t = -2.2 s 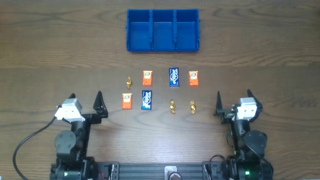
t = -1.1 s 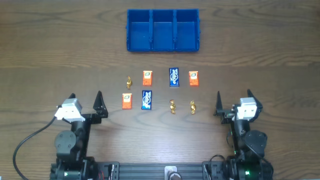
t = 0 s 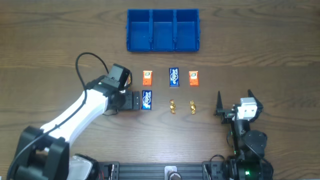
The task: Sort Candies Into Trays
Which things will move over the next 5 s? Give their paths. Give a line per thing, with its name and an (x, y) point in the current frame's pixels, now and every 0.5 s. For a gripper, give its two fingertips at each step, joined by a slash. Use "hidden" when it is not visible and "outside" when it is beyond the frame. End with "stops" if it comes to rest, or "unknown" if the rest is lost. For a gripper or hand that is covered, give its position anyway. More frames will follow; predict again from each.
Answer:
left gripper: (119, 102)/(137, 102) (121, 101)/(134, 101) (122, 101)/(132, 101) (130, 50)/(142, 50) (136, 28)/(146, 28) (138, 34)/(153, 34) (140, 63)/(158, 63) (141, 79)/(154, 79) (141, 68)/(151, 68) (138, 49)/(148, 49) (134, 31)/(146, 31)

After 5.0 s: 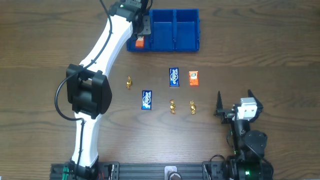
orange Tic Tac box: (194, 78) (194, 78) (194, 78) hidden hidden hidden hidden (134, 40) stops
left gripper: (134, 31)/(146, 31) (159, 52)/(173, 52) (184, 73)/(201, 73) (172, 60)/(188, 60) (151, 40)/(163, 40) (121, 28)/(136, 28) (77, 31)/(104, 31) (47, 42)/(81, 41) (69, 84)/(97, 83) (74, 92)/(100, 91) (74, 92)/(100, 91)
right gripper: (219, 91)/(249, 89) (219, 91)/(249, 89) (219, 91)/(249, 89) (219, 91)/(249, 89) (219, 91)/(249, 89) (219, 91)/(249, 89) (219, 91)/(249, 89) (219, 91)/(249, 89) (219, 91)/(249, 89) (221, 88)/(251, 87) (222, 85)/(253, 85)

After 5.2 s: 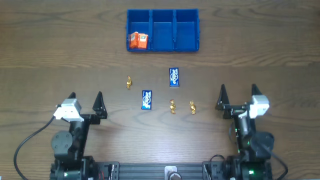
blue Eclipse mint tin: (146, 100) (146, 100) (146, 100) (146, 100) (146, 100) hidden hidden hidden hidden hidden (166, 38)
right gripper: (223, 84)/(254, 84) (189, 78)/(215, 74) (138, 97)/(158, 97) (138, 99)/(153, 99) (141, 100)/(152, 100) (141, 96)/(151, 96) (158, 51)/(169, 51) (159, 39)/(171, 39) (160, 45)/(174, 45) (163, 62)/(178, 62) (166, 78)/(182, 78)

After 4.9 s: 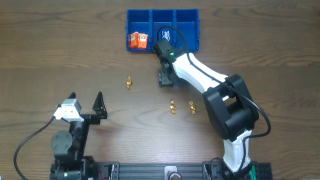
right gripper: (166, 78)/(182, 78) (168, 78)/(180, 78) (168, 75)/(178, 75) (158, 29)/(168, 29) (133, 51)/(148, 51) (115, 72)/(133, 72) (122, 83)/(136, 83) (125, 82)/(134, 82) (127, 81)/(132, 81) (183, 31)/(189, 31) (180, 38)/(195, 38)

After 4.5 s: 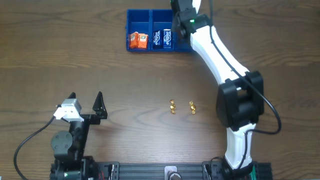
gold-wrapped candy: (173, 107) (173, 107) hidden hidden hidden hidden hidden (182, 34) (182, 34) (182, 34) (179, 35)
gold-wrapped candy: (193, 107) (193, 107) (193, 107) (193, 107) (193, 107) (193, 107) hidden hidden hidden hidden (187, 25)
right gripper: (183, 31)/(189, 31) (180, 38)/(195, 38) (185, 37)/(196, 37) (189, 37)/(198, 37) (194, 36)/(199, 36) (183, 38)/(196, 38) (185, 72)/(196, 72) (190, 107)/(195, 107) (191, 89)/(196, 89) (184, 26)/(190, 26) (216, 41)/(237, 40)

